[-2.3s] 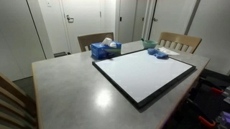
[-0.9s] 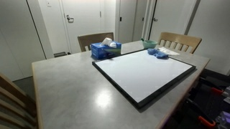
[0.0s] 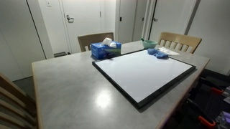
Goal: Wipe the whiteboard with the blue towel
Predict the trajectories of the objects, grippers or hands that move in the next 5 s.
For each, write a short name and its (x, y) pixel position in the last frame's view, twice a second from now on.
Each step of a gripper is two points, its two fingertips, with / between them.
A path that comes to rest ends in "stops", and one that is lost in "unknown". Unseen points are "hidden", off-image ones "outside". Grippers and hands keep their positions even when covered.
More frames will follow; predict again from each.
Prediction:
gripper: outside (172, 3)/(166, 2) (170, 13)/(163, 13) (169, 15)/(163, 15) (165, 28)/(160, 29) (163, 37)/(158, 38) (162, 39)/(157, 40) (157, 41)/(154, 44) (162, 47)/(159, 50) (162, 50)/(158, 51) (160, 50)/(155, 51)

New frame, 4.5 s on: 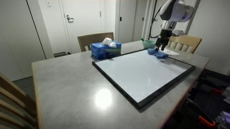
blue towel: (158, 54) (158, 54) (157, 54) (157, 54) (155, 53) (153, 52) (151, 51) (149, 51) (147, 52) (146, 52) (143, 52)
gripper: (162, 50)/(157, 51) (160, 50)/(155, 51) (159, 51)/(154, 53) (159, 54)/(153, 56) (155, 53)/(152, 55) (153, 53)/(152, 54) (151, 53)/(151, 53) (150, 53)/(149, 53) (147, 54)/(146, 54) (146, 54)/(146, 54) (144, 54)/(144, 54)

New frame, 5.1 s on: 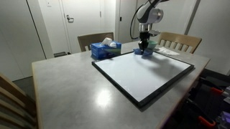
blue towel: (143, 52) (139, 53) (136, 54) (134, 54) (129, 55) (125, 57) (119, 58) (117, 58) (115, 59) (110, 60) (104, 60)
gripper: (144, 54)/(143, 54) (139, 55)/(138, 55) (136, 56)/(135, 56) (135, 56)/(135, 56) (130, 57)/(129, 57) (125, 58)/(124, 59) (120, 60)/(119, 61) (118, 60)/(117, 61) (116, 61)/(115, 61) (111, 61)/(110, 62) (106, 63)/(104, 63)

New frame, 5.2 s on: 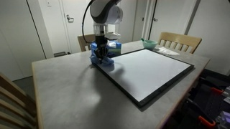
blue towel: (102, 61) (100, 61) (98, 62) (96, 64) (97, 64) (100, 67) (103, 70) (105, 72) (105, 72) (106, 72) (109, 71)
gripper: (103, 63)/(102, 64) (102, 63)/(101, 64) (99, 64)/(97, 65) (97, 66)/(96, 66) (98, 66)/(96, 67) (102, 70)/(101, 71) (107, 73)/(105, 74) (107, 73)/(105, 74) (106, 73)/(104, 74) (107, 73)/(105, 75) (109, 73)/(107, 74)

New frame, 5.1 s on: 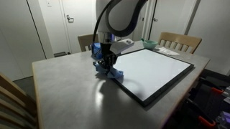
blue towel: (109, 71) (115, 69) (118, 68) (120, 67) (121, 66) (123, 65) (125, 64) (132, 63) (139, 61) (140, 60) (142, 59)
gripper: (110, 72)/(108, 73) (117, 69)/(116, 70) (119, 68)/(118, 69) (120, 67)/(118, 68) (121, 67)/(120, 68) (123, 66)/(121, 67) (125, 65)/(123, 66) (132, 64)/(130, 65) (139, 62)/(138, 63) (140, 61)/(139, 62) (142, 60)/(140, 61)

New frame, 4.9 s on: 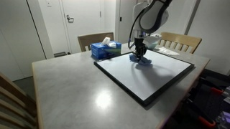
blue towel: (141, 60) (145, 58) (149, 57) (153, 56) (155, 56) (157, 55) (159, 55) (159, 54) (162, 54) (166, 54) (169, 54)
gripper: (141, 61)/(139, 62) (145, 60)/(144, 60) (149, 59)/(148, 59) (154, 58)/(153, 58) (154, 57)/(153, 58) (158, 56)/(157, 57) (159, 56)/(158, 57) (160, 56)/(159, 56) (160, 55)/(160, 56) (168, 56)/(167, 56) (170, 56)/(169, 57)

